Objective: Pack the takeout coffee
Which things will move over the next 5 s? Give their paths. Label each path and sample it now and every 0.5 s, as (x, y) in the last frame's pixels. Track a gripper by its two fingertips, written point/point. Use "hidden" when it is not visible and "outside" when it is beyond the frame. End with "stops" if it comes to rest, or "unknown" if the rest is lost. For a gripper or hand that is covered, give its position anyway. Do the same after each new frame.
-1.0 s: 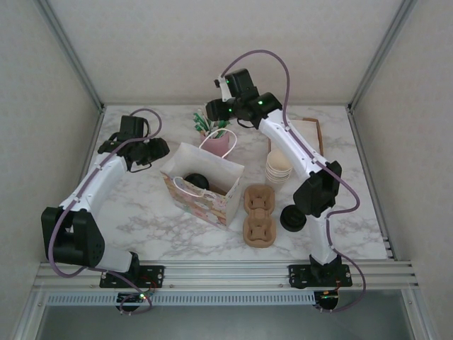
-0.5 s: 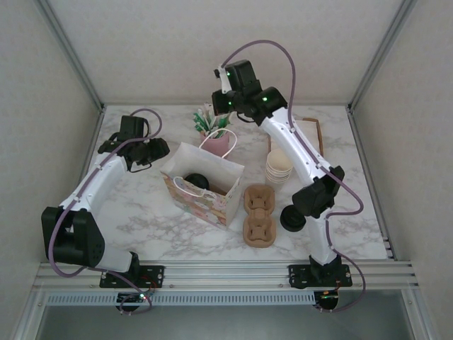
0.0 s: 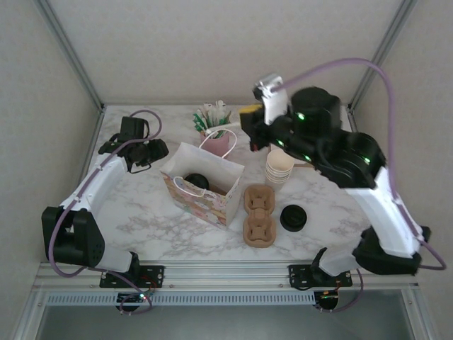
white paper napkin: (294, 141) (294, 141) (294, 141) (294, 141) (294, 141) (294, 141) (296, 128) (297, 113) (279, 114) (232, 140) (212, 152)
robot's right gripper: (240, 112)/(240, 112) (229, 153)/(229, 153) (234, 129)/(252, 122) (314, 128)/(327, 137) (301, 152)/(308, 167) (297, 157)/(300, 164) (303, 153)/(304, 154) (314, 116)/(314, 116) (265, 105)/(266, 105) (224, 135)/(224, 134) (213, 146)/(213, 146)

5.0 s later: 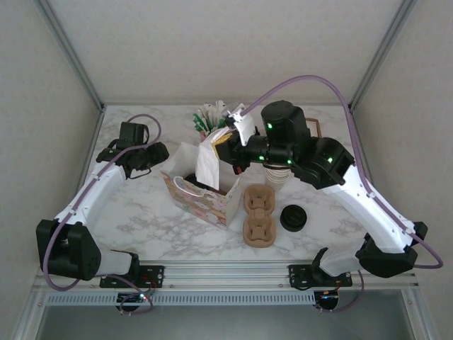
white paper napkin: (212, 152) (197, 167) (194, 173) (199, 175) (205, 176) (205, 179) stops
robot's left gripper: (155, 159)/(166, 154) (155, 159)/(166, 154) (155, 159)/(166, 154) (155, 159)/(167, 155) (155, 160)/(167, 155) (150, 157)/(168, 151) (116, 154)/(143, 143) (109, 171)/(133, 159) (118, 168)/(142, 160) (122, 167)/(146, 160) (122, 167)/(146, 160)
robot's right gripper: (214, 146)/(214, 146) (196, 169)/(196, 169) (200, 162)/(200, 162) (219, 153)/(219, 153) (215, 175)/(219, 170) (222, 156)/(236, 143) (295, 127)/(328, 127) (313, 166)/(338, 172) (302, 164)/(325, 169) stops

